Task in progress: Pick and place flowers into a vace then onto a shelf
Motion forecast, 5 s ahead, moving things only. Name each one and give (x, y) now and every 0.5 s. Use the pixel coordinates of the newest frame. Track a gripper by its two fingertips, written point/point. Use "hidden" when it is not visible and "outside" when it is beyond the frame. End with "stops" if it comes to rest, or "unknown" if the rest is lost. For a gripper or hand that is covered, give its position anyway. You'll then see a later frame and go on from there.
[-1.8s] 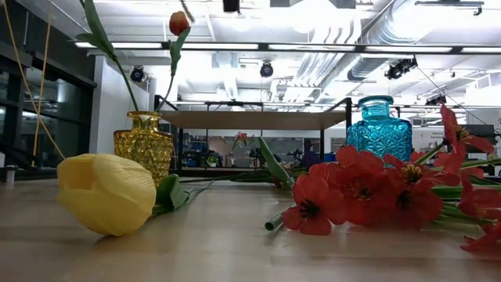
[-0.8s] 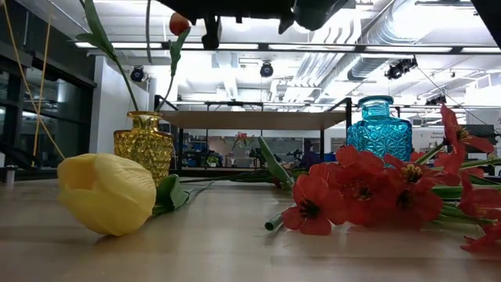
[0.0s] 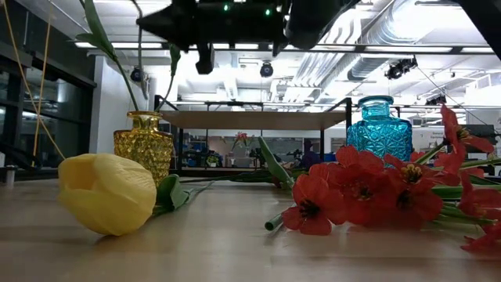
pink tulip with green stem: (140, 39) (133, 39) (130, 40) (130, 41) (127, 43) (124, 47) (119, 54) (115, 57) (117, 53) stops
robot's right gripper: (138, 24)/(138, 24) (133, 44)/(133, 44) (134, 46)/(134, 46) (137, 49)/(137, 49) (134, 51)/(134, 51) (134, 64)/(134, 64) (135, 76)/(135, 76) (134, 79)/(134, 79) (131, 84)/(135, 88) stops

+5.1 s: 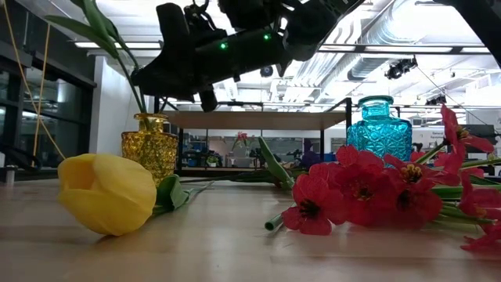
robot's right gripper: (129, 81)/(137, 89) (126, 72)/(134, 81) (132, 43)/(138, 53) outside outside outside outside outside outside (260, 27)/(268, 43) (279, 80)/(288, 92)

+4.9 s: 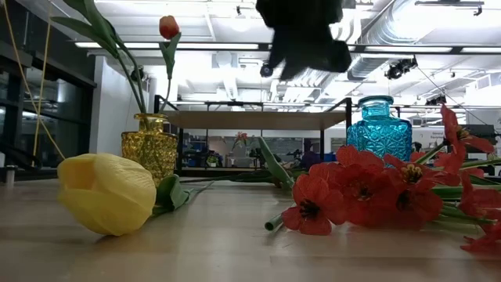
red tulip with green stem: (285, 183) (285, 183) (285, 183) (285, 183) (285, 183) (287, 189) (287, 192) (283, 193) (279, 185) (261, 158) (244, 121)
bunch of red blossoms: (399, 190) (399, 190) (399, 190) (399, 190) (399, 190) (400, 190) (400, 190) (409, 191) (447, 193) (455, 193) (454, 193)
robot's right gripper: (273, 69)/(282, 82) (274, 89)/(288, 104) (283, 139)/(299, 148) (289, 167)/(304, 171) (280, 167)/(297, 172) (279, 193)/(297, 195) (278, 199)/(293, 200) (256, 195)/(264, 196) (247, 187)/(248, 188) (223, 160)/(224, 161) (218, 123)/(219, 124)

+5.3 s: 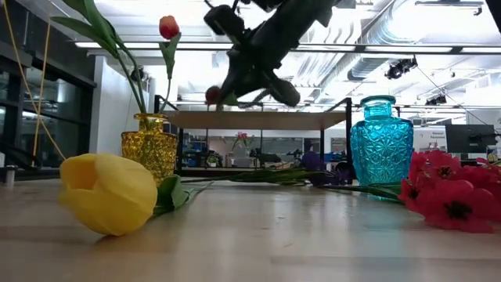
red tulip with green stem: (236, 98) hidden hidden hidden hidden hidden (179, 9) (175, 18) (172, 26) (173, 31) (173, 43)
robot's right gripper: (218, 103)/(220, 104) (226, 53)/(227, 54) outside outside outside outside outside outside outside outside outside

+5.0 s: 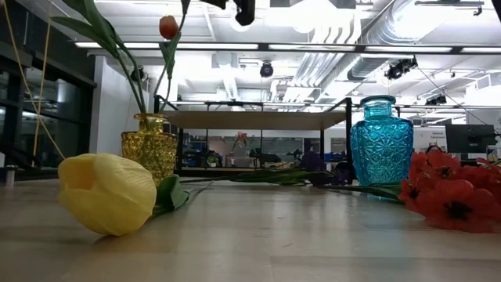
red tulip with green stem: (173, 43) (173, 46) (174, 47) (175, 48) (175, 49) (172, 52) (168, 55) (164, 55) (150, 50) (135, 50) (132, 55)
robot's right gripper: outside (175, 2)/(175, 2) (174, 8)/(174, 8) (174, 7)/(175, 8) (176, 11)/(177, 11) (169, 23)/(169, 23) (162, 27)/(163, 28) (154, 29)/(156, 30) (146, 29)/(153, 36) (134, 32)/(146, 45) (132, 28)/(144, 43)

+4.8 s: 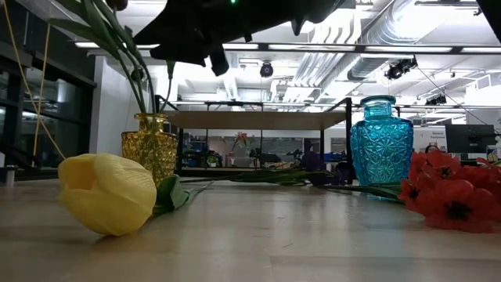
robot's right gripper: (134, 40)/(147, 52) outside/(149, 3) outside outside outside outside (214, 9)/outside (217, 85)/(190, 73) (210, 137)/(184, 125) (196, 137)/(173, 125) (198, 165)/(175, 154)

